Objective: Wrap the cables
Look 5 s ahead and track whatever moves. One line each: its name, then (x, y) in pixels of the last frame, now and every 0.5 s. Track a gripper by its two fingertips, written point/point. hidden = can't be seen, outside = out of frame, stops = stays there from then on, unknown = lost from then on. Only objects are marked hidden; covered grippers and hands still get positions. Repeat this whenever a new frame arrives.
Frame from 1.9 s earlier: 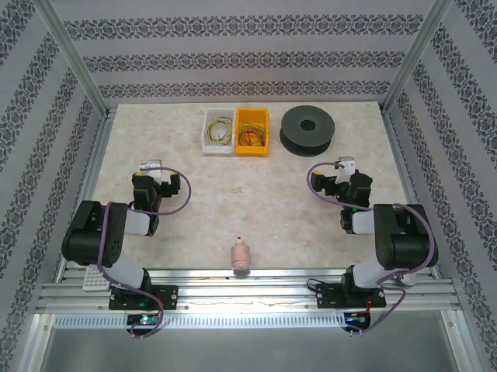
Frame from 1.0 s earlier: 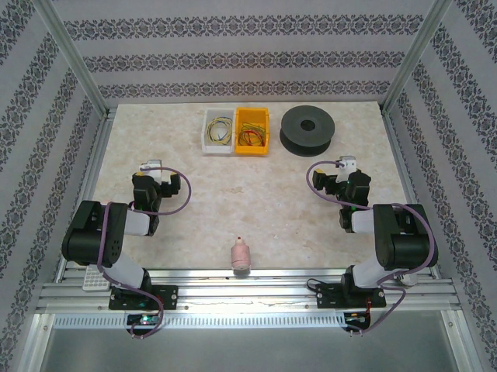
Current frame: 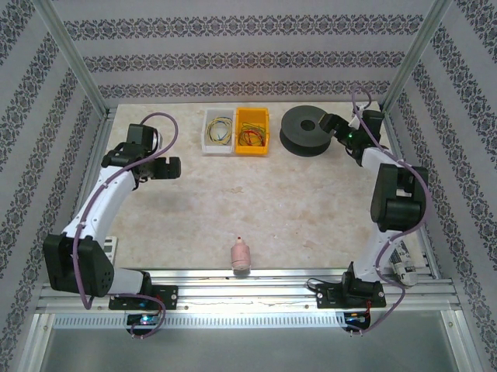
dark gray spool: (308, 131) (308, 131) (306, 130) (307, 128) (311, 124) (300, 138) (285, 157) (271, 176) (257, 184) (248, 187) (248, 187)
robot's left gripper: (145, 169)/(174, 169) (150, 177)/(179, 178) (149, 179)/(178, 181) (149, 180)/(178, 182) (149, 181)/(178, 182) (150, 181)/(179, 183) (152, 180)/(180, 182) (154, 179)/(182, 181) stops
robot's right gripper: (324, 120)/(339, 131) (319, 128)/(331, 141) (319, 128)/(325, 136) (321, 127)/(322, 129) (325, 119)/(326, 121) (330, 122)/(331, 123) (331, 127)/(331, 128) (296, 164)/(296, 164) (269, 175)/(270, 175) (269, 179)/(269, 179) (271, 177)/(291, 179)

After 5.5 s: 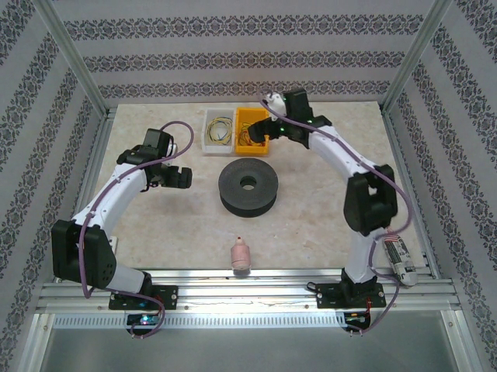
green cable: (252, 133) (252, 133) (252, 133) (252, 133) (247, 124) (246, 120) (246, 130) (238, 136) (233, 137) (231, 134) (230, 121)
robot's left gripper: (157, 178)/(185, 181) (158, 177)/(186, 180) (159, 178)/(186, 181) (159, 177)/(186, 181) (159, 177)/(187, 181) (161, 178)/(188, 181) (186, 160)/(209, 162) (209, 142)/(221, 143) (214, 145)/(220, 144) (207, 144)/(207, 144) (145, 118)/(146, 117)
robot's right gripper: (251, 131)/(272, 122) (241, 136)/(253, 128) (242, 130)/(248, 126) (245, 128)/(246, 128) (246, 118)/(246, 118) (249, 99)/(250, 99) (250, 115)/(250, 114) (248, 119)/(248, 119) (243, 120)/(243, 120) (258, 117)/(258, 117) (319, 110)/(319, 110)

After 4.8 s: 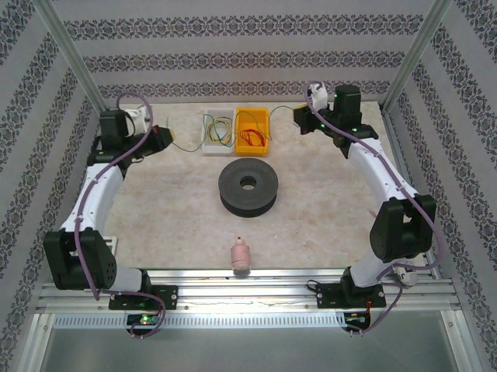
green cable: (231, 129) (227, 109) (217, 109) (208, 109) (232, 107) (237, 112) (236, 119) (238, 113) (231, 114) (224, 114) (217, 115)
robot's left gripper: (173, 135)/(173, 135) (85, 98)/(86, 98) (44, 81)/(45, 80) (33, 76)/(33, 75) (79, 72)/(79, 72) (136, 89)/(137, 89) (137, 88)/(138, 88) (141, 81)/(142, 81) (129, 79)/(129, 79) (128, 85)/(128, 85) (128, 85)/(129, 85)
robot's right gripper: (293, 111)/(294, 111) (344, 112)/(344, 112) (353, 123)/(353, 123) (361, 130)/(361, 130) (347, 128)/(347, 128) (320, 127)/(320, 127) (318, 134)/(330, 135) (329, 131)/(343, 136) (331, 112)/(345, 119) (309, 111)/(319, 116) (309, 113)/(317, 119)

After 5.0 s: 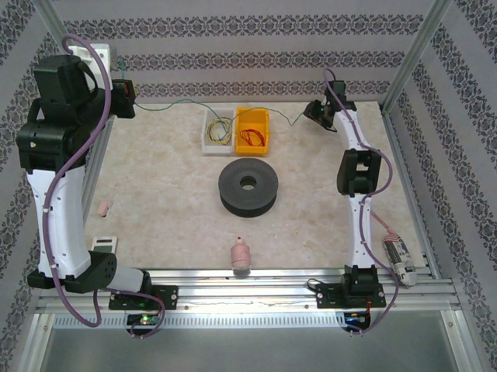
green cable: (217, 115) (218, 115) (224, 116) (218, 117) (212, 114) (206, 111) (207, 103) (228, 84) (223, 99) (219, 104) (222, 111)
robot's left gripper: (128, 85)/(129, 85) (128, 85)/(129, 85) (116, 81)/(117, 81) (59, 65)/(60, 65) (39, 68)/(40, 68) (34, 69)/(34, 69) (48, 69)/(49, 69) (110, 82)/(110, 82) (95, 90)/(95, 90) (97, 95)/(97, 94) (116, 103)/(116, 103)
robot's right gripper: (309, 113)/(317, 119) (312, 116)/(312, 116) (332, 119)/(332, 119) (343, 138)/(343, 138) (373, 152)/(373, 152) (385, 131)/(385, 131) (360, 128)/(360, 128) (329, 123)/(329, 123) (334, 133)/(340, 131) (320, 122)/(338, 114) (210, 120)/(222, 94)

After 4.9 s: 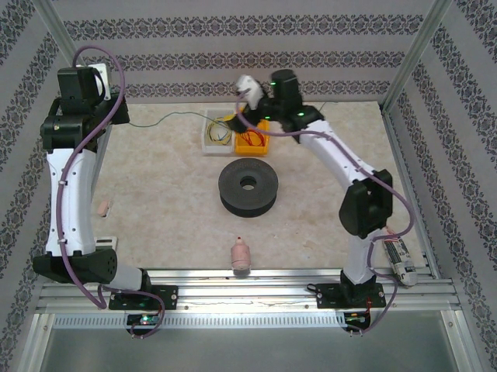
dark gray spool: (248, 187) (248, 187) (248, 187) (248, 187) (248, 187) (248, 187) (248, 187) (252, 186) (255, 185) (260, 183) (204, 169)
robot's left gripper: (115, 104)/(116, 104) (117, 101)/(118, 101) (119, 101)/(120, 101) (117, 100)/(118, 100) (99, 112)/(132, 108) (135, 168)/(165, 163) (202, 187)/(221, 184) (222, 184)/(236, 181) (227, 180)/(237, 177) (237, 176)/(238, 176) (211, 158)/(212, 158)
robot's right gripper: (227, 116)/(242, 93) (175, 126)/(182, 99) (174, 126)/(181, 104) (179, 119)/(181, 112) (181, 115)/(182, 115) (187, 104)/(187, 104) (187, 99)/(188, 99) (188, 99)/(188, 98) (189, 101)/(189, 101) (190, 104)/(190, 104) (192, 100)/(192, 100)

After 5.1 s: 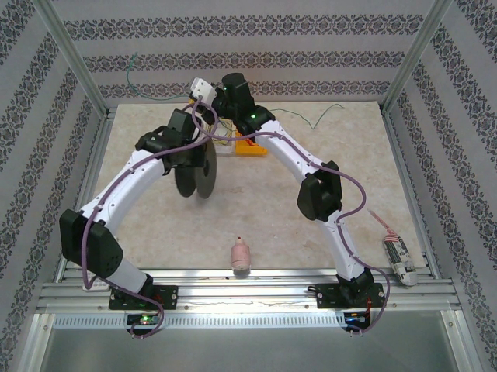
dark gray spool: (196, 167) (174, 168) (156, 169) (155, 168) stops
green cable: (228, 104) (238, 107) (248, 110) (254, 115) (261, 120) (263, 122) (261, 124) stops
robot's left gripper: (199, 158)/(200, 158) (177, 163)/(177, 163) (162, 157)/(163, 157) (149, 146)/(164, 148) (109, 132)/(133, 132) (113, 154)/(133, 151) (111, 147)/(129, 141) (115, 136)/(132, 130) (128, 140)/(144, 134) (133, 143)/(148, 137) (137, 139)/(152, 133)
robot's right gripper: (192, 100)/(192, 100) (203, 106)/(204, 105) (206, 105)/(206, 105) (209, 103)/(209, 103) (215, 117)/(215, 117) (211, 117)/(211, 117) (208, 116)/(208, 116) (204, 118)/(204, 118) stops

